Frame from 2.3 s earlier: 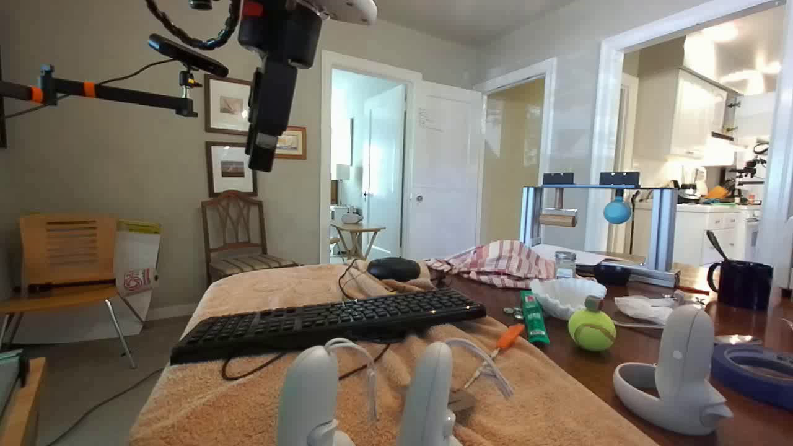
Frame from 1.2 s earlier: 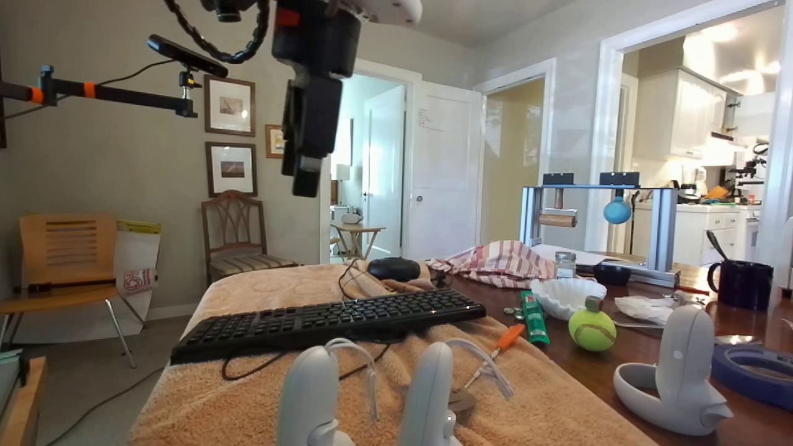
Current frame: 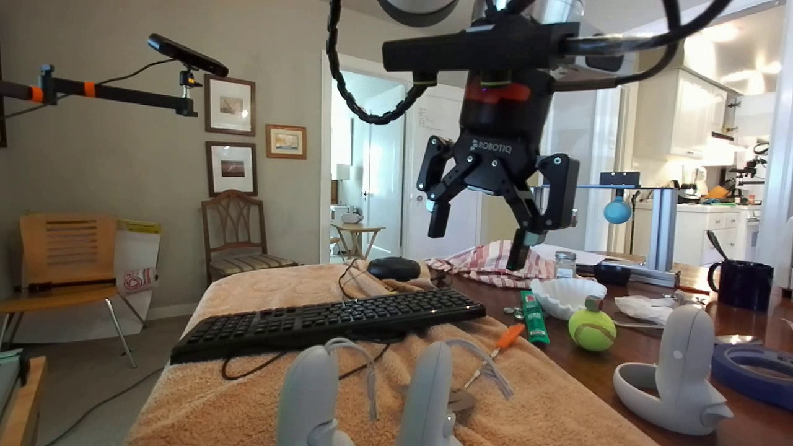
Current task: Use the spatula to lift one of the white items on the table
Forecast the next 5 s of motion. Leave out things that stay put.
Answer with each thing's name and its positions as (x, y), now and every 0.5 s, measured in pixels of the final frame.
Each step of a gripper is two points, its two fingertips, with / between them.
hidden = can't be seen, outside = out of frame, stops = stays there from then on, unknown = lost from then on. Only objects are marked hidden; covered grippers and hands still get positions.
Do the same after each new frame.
gripper: (511, 269)/(437, 240) (517, 270)/(442, 241) (546, 283)/(471, 259) (540, 310)/(473, 284) (523, 328)/(462, 302) (515, 349)/(469, 328) (520, 354)/(475, 335) (506, 350)/(491, 344) (506, 354)/(487, 346) (501, 357)/(486, 351) (498, 360)/(486, 355)

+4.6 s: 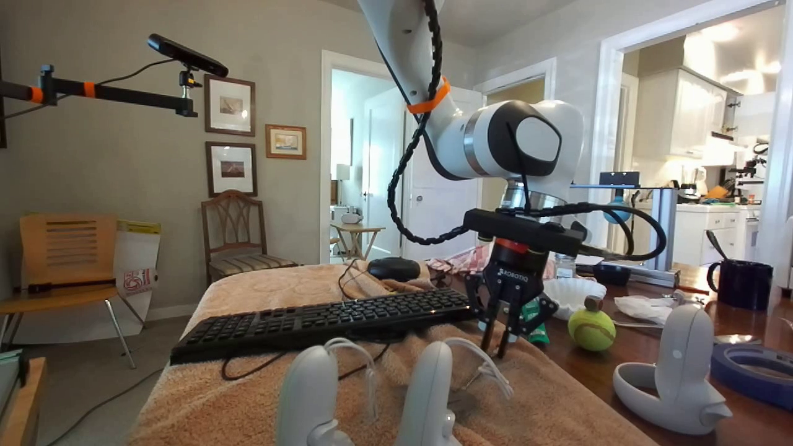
metal spatula with orange handle: (472, 375) (472, 375) (486, 356) (500, 334) (511, 316) (497, 318) (495, 326) (497, 335) (486, 339) (487, 359) (488, 367)
gripper: (500, 358)/(485, 351) (497, 361)/(488, 356) (498, 362)/(493, 359) (520, 322)/(514, 321) (537, 286)/(532, 284) (518, 274)/(513, 273) (518, 283)/(512, 281) (521, 280)/(515, 278) (505, 282)/(500, 281) (508, 296)/(502, 294) (508, 304)/(501, 302)

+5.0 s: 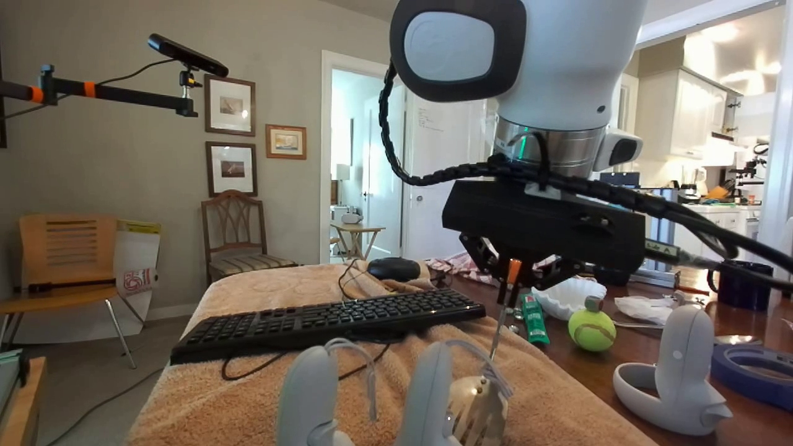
metal spatula with orange handle: (488, 367) (480, 375) (471, 383) (472, 386) (478, 396) (486, 407) (494, 419) (491, 406) (482, 401) (472, 410) (472, 422)
white VR controller with long strap: (429, 410) (428, 410) (423, 412) (421, 414) (420, 414) (420, 414) (420, 414) (416, 413) (409, 413) (389, 414) (379, 416)
white VR controller: (310, 413) (310, 413) (304, 414) (301, 415) (300, 415) (300, 415) (300, 415) (300, 415) (294, 415) (274, 416) (262, 416)
gripper: (508, 304)/(501, 302) (501, 315)/(494, 313) (488, 326)/(482, 324) (491, 331)/(484, 329) (510, 340)/(503, 337) (522, 363)/(515, 360) (523, 370)/(516, 366) (520, 349)/(513, 346) (502, 339)/(495, 336) (490, 347)/(483, 344) (507, 364)/(499, 360)

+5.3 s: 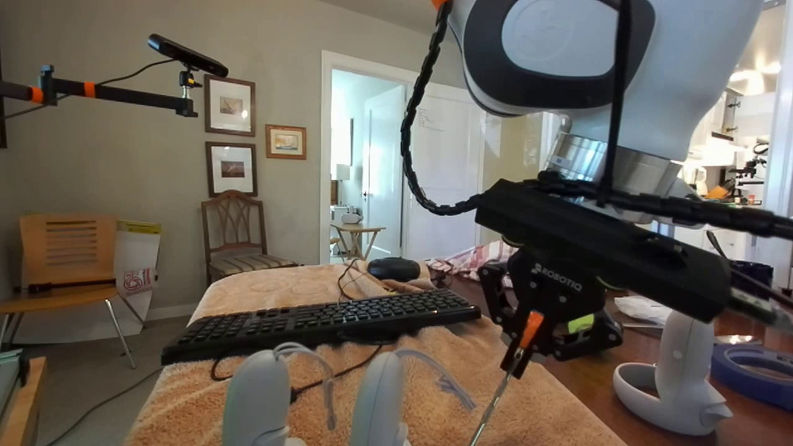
metal spatula with orange handle: (478, 431) (488, 429) (487, 428) (470, 428) (464, 431) (468, 430) (489, 428) (510, 431) (535, 440) (568, 441) (596, 441)
white VR controller with long strap: (378, 416) (377, 416) (372, 416) (342, 418) (317, 419) (294, 420) (286, 419) (286, 417) (290, 412) (336, 407) (327, 399)
white VR controller: (259, 416) (255, 416) (250, 416) (219, 418) (193, 418) (168, 418) stops
black keyboard: (321, 323) (321, 323) (320, 323) (312, 323) (306, 324) (300, 325) stops
peach towel: (359, 367) (359, 367) (358, 367) (352, 367) (347, 367) stops
gripper: (515, 374)/(507, 370) (521, 388)/(513, 382) (522, 389)/(515, 384) (500, 392)/(493, 386) (491, 404)/(484, 397) (485, 422)/(478, 414) (492, 440)/(485, 431) outside outside outside outside

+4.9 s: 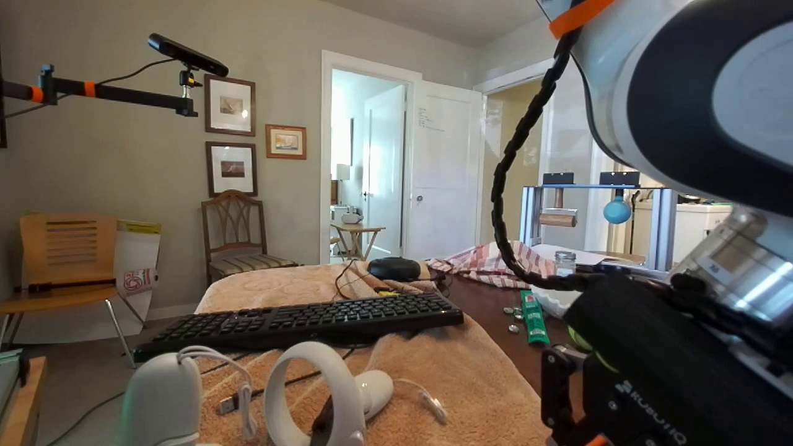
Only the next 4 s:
metal spatula with orange handle: (595, 442) (602, 433) (564, 400) (579, 388) (593, 424) stops
gripper: outside outside (616, 351)/(608, 345) (619, 281)/(613, 276) (591, 275)/(586, 271) (610, 263)/(571, 246) (627, 248)/(541, 233) (626, 248)/(540, 238) (579, 194)/(507, 196)

